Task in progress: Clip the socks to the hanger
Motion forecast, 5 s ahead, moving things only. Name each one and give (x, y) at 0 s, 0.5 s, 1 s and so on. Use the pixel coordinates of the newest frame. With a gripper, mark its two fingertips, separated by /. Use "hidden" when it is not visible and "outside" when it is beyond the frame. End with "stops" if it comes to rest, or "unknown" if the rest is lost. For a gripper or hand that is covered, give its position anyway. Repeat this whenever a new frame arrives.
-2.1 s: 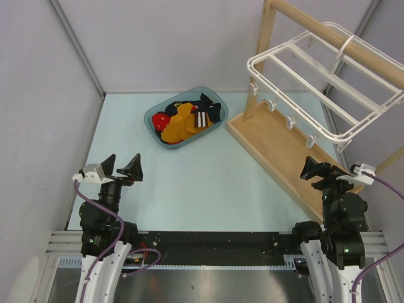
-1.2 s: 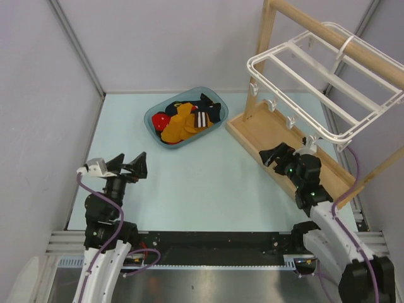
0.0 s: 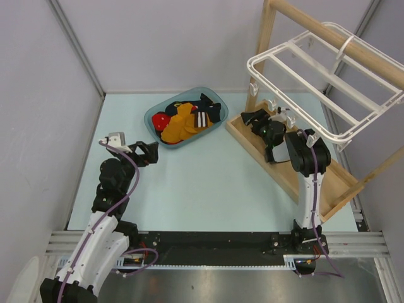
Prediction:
blue plastic sock tub: (186, 117) (186, 117) (184, 118) (183, 118) (184, 118) (182, 119) (164, 122) (145, 129) (150, 143) (173, 151) (182, 155)
wooden stand with tray base: (314, 119) (310, 113) (306, 107) (303, 104) stops
white clip hanger: (331, 80) (326, 75) (316, 66) (312, 62) stops
mustard sock with striped cuff: (194, 123) (194, 123) (193, 122) (193, 122) (193, 122) (189, 122) (174, 123) (158, 126) (162, 139) (186, 149) (193, 156)
robot's left gripper: (136, 144)/(156, 142) (138, 144)/(158, 142) (138, 144)/(158, 143) (141, 143)/(161, 143) (155, 127)/(174, 128) (165, 115)/(183, 114) (155, 134)/(172, 128) (145, 159)/(162, 151) (153, 165)/(171, 159) (181, 174)/(200, 175) (184, 152)/(204, 157)
robot's right gripper: (243, 113)/(253, 120) (239, 106)/(250, 112) (233, 99)/(243, 104) (229, 102)/(239, 106) (242, 116)/(253, 121) (244, 130)/(255, 134) (239, 150)/(254, 148) (254, 170)/(270, 166) (276, 168)/(297, 167) (303, 154)/(329, 155) (314, 134)/(342, 135)

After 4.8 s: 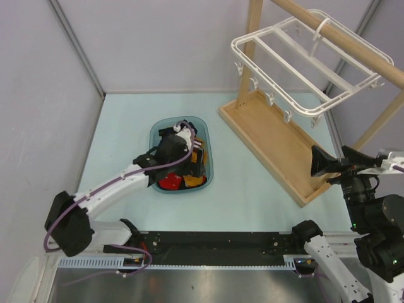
robot's left gripper: (184, 166)/(204, 170) (187, 140)/(207, 147) (195, 136)/(214, 146) (205, 139)/(223, 152) (217, 140)/(234, 155) (258, 131)/(273, 154) (289, 126)/(303, 152) (298, 121)/(310, 140) (303, 120)/(310, 130) (306, 124)/(307, 125) (305, 125)/(306, 127)
robot's right gripper: (315, 144)/(343, 145) (309, 120)/(336, 122) (314, 113)/(334, 115) (320, 112)/(331, 113) (322, 112)/(328, 113) (320, 113)/(322, 113) (317, 113)/(317, 113) (316, 114)/(316, 114) (315, 114)/(315, 114) (313, 116)/(323, 116) (304, 118)/(323, 117)

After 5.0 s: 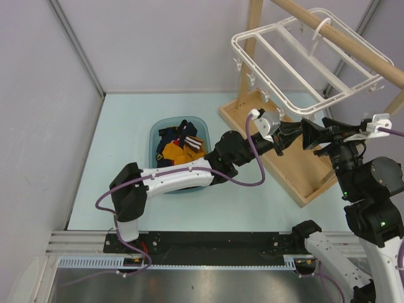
robot's left gripper: (305, 125)/(306, 127) (303, 127)/(304, 128) (303, 127)/(304, 128) (302, 127)/(304, 128) (300, 126)/(304, 131) (267, 130)/(283, 148) (201, 136)/(223, 141) (175, 141)/(190, 141) (185, 140)/(196, 141) (188, 143)/(199, 144) (195, 148)/(204, 149)
robot's right gripper: (304, 118)/(323, 117) (298, 116)/(314, 115) (298, 115)/(310, 114) (298, 115)/(308, 114) (300, 114)/(306, 114) (300, 114)/(305, 114) (302, 115)/(308, 115) stops

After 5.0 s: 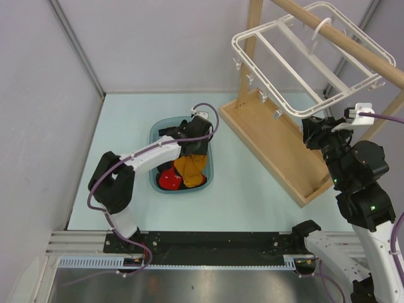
mustard sock with striped cuff: (193, 156) (193, 156) (191, 155) (187, 152) (184, 154) (183, 164) (181, 161) (181, 161) (180, 157) (179, 146) (225, 146)
robot's left gripper: (195, 149)/(203, 150) (192, 156)/(200, 157) (197, 161)/(198, 161) (193, 149)/(193, 149) (185, 145)/(185, 145) (172, 166)/(184, 171) (176, 141)/(185, 141) (178, 144)/(183, 144) (182, 144)/(182, 144) (178, 124)/(178, 124) (225, 125)/(225, 125)

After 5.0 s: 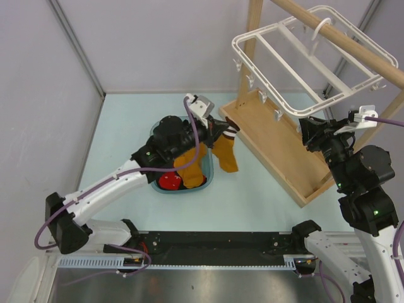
mustard sock with striped cuff: (226, 146) (258, 148) (269, 145) (271, 147) (273, 148) (276, 152) (277, 152) (277, 153) (289, 155) (284, 149) (289, 154)
robot's left gripper: (228, 124)/(228, 124) (268, 126)/(268, 126) (277, 124)/(277, 124) (281, 127)/(281, 127) (283, 124)/(283, 124) (287, 128)/(287, 128) (288, 129)/(288, 129) (289, 128)/(289, 128) (283, 126)/(289, 133) (265, 119)/(280, 137) (269, 117)/(285, 133)
robot's right gripper: (302, 117)/(307, 116) (297, 116)/(302, 115) (294, 117)/(299, 115) (293, 117)/(298, 115) (293, 117)/(298, 116) (297, 117)/(302, 116) (295, 117)/(300, 116) (294, 118)/(299, 117) (294, 123)/(307, 119) (293, 125)/(311, 119) (293, 126)/(311, 120)

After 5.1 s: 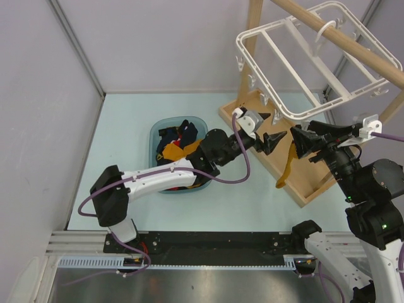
white clip hanger: (316, 61) (317, 61) (317, 61) (317, 60) (318, 59) (319, 59) (319, 59) (325, 57) stops
mustard sock with striped cuff: (290, 157) (286, 145) (288, 152) (285, 153) (283, 153) (286, 154) (284, 153) (284, 152) stops
robot's left gripper: (271, 115)/(286, 131) (277, 111)/(285, 120) (280, 115)/(283, 118) (278, 120)/(281, 123) (280, 122)/(282, 125) (281, 120)/(284, 124) (283, 119)/(286, 122) (282, 120)/(285, 123) (282, 122)/(285, 125) (274, 127)/(286, 141) (273, 122)/(282, 132)
robot's right gripper: (293, 126)/(311, 120) (292, 126)/(310, 120) (285, 130)/(301, 123) (275, 126)/(288, 121) (273, 122)/(285, 120) (275, 119)/(287, 118) (274, 114)/(286, 114) (274, 114)/(284, 114) stops

